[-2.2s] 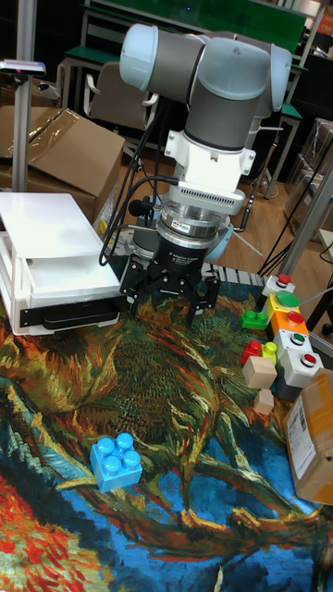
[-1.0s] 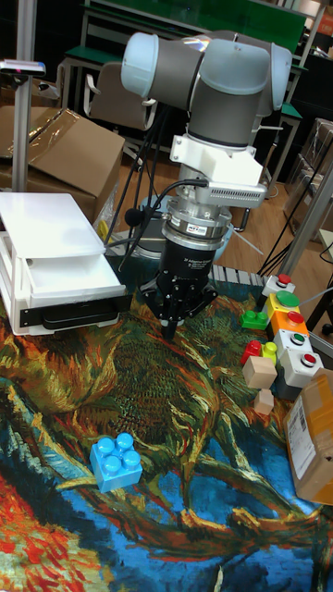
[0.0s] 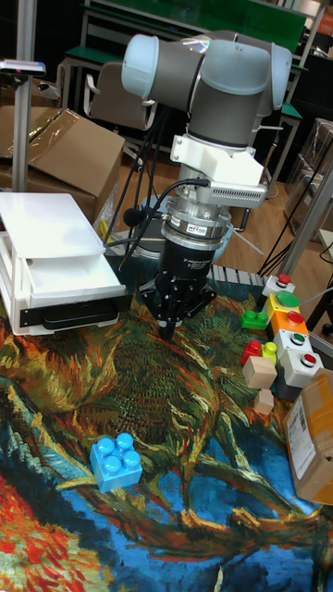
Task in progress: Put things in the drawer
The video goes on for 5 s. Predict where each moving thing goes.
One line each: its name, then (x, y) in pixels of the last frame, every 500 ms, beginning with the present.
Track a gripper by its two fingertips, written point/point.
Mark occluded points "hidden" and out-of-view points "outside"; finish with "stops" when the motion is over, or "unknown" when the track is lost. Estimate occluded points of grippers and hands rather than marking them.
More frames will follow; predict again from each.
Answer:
black two-finger gripper: (164, 339)/(169, 339) (164, 339)/(169, 339) (164, 339)/(169, 339) (161, 340)/(166, 340) (159, 344)/(167, 343) (157, 357)/(180, 353) (154, 372)/(189, 365) (147, 392)/(186, 383) (136, 414)/(178, 403) (121, 434)/(166, 422) (113, 436)/(160, 424)

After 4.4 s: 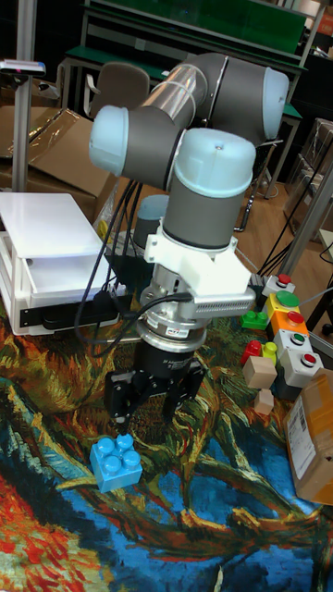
black two-finger gripper: (123, 434)/(167, 422) (114, 436)/(161, 424) (106, 438)/(155, 426) (101, 442)/(152, 430) (99, 448)/(151, 434) (96, 453)/(150, 439) (93, 464)/(148, 447) (91, 467)/(147, 450) (91, 468)/(146, 451) (92, 469)/(145, 452) (99, 471)/(141, 457)

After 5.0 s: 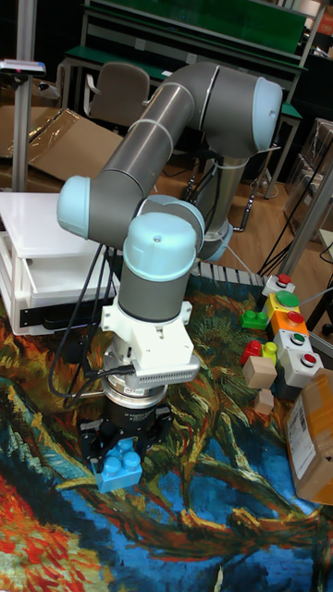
blue toy building block: (116, 464) (121, 459) (126, 453) (130, 445) (132, 422) (133, 399) (134, 378) (134, 349) (127, 332) (118, 317) (109, 298)
black two-finger gripper: (99, 471)/(141, 457) (104, 465)/(146, 452) (109, 459)/(150, 446) (114, 450)/(154, 438) (117, 427)/(156, 414) (119, 403)/(158, 391) (120, 381)/(159, 370) (120, 352)/(159, 341) (113, 333)/(152, 324) (103, 317)/(142, 309) (94, 297)/(132, 290)

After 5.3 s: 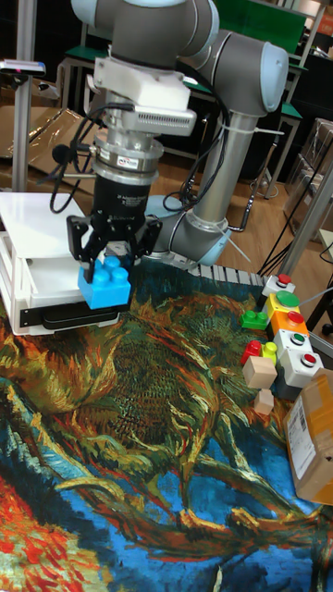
blue toy building block: (105, 283) (103, 280) (93, 274) (82, 268) (74, 264) (75, 268) (74, 274) (73, 279) (73, 285) (74, 289) (74, 293)
black two-finger gripper: (88, 281)/(126, 276) (87, 279)/(125, 273) (76, 273)/(115, 268) (66, 267)/(104, 263) (58, 262)/(97, 260) (59, 266)/(98, 265) (58, 273)/(96, 271) (57, 279)/(95, 277) (57, 284)/(94, 282) (58, 289)/(95, 286) (59, 292)/(95, 288)

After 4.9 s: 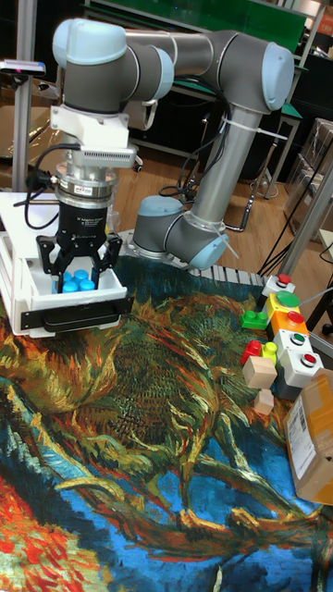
blue toy building block: (74, 292) (71, 298) (68, 302) stops
black two-finger gripper: (59, 292)/(95, 289) (56, 290)/(96, 286) (54, 288)/(96, 283) (69, 274)/(92, 272) (82, 263)/(88, 263) (86, 272)/(92, 272) (91, 281)/(96, 281) (94, 290)/(99, 290) (94, 300)/(98, 300) (93, 310)/(98, 310) (92, 314)/(97, 314)

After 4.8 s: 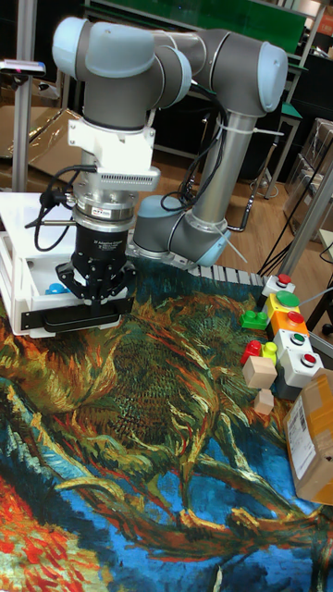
blue toy building block: (68, 302) (67, 302) (64, 295) (58, 286) (52, 278) hidden hidden hidden hidden hidden hidden
white drawer with black handle: (70, 288) (69, 287) (67, 280) (61, 271) (56, 262) (54, 256) (53, 253) (52, 250) stops
black two-finger gripper: (93, 316)/(98, 316) (90, 309)/(95, 309) (86, 299)/(91, 299) (78, 289)/(83, 289) (71, 280)/(76, 280) (69, 273)/(73, 273) (67, 270)/(72, 270) (68, 267)/(72, 267) (68, 265)/(73, 265) (74, 272)/(79, 272) (82, 281)/(86, 281)

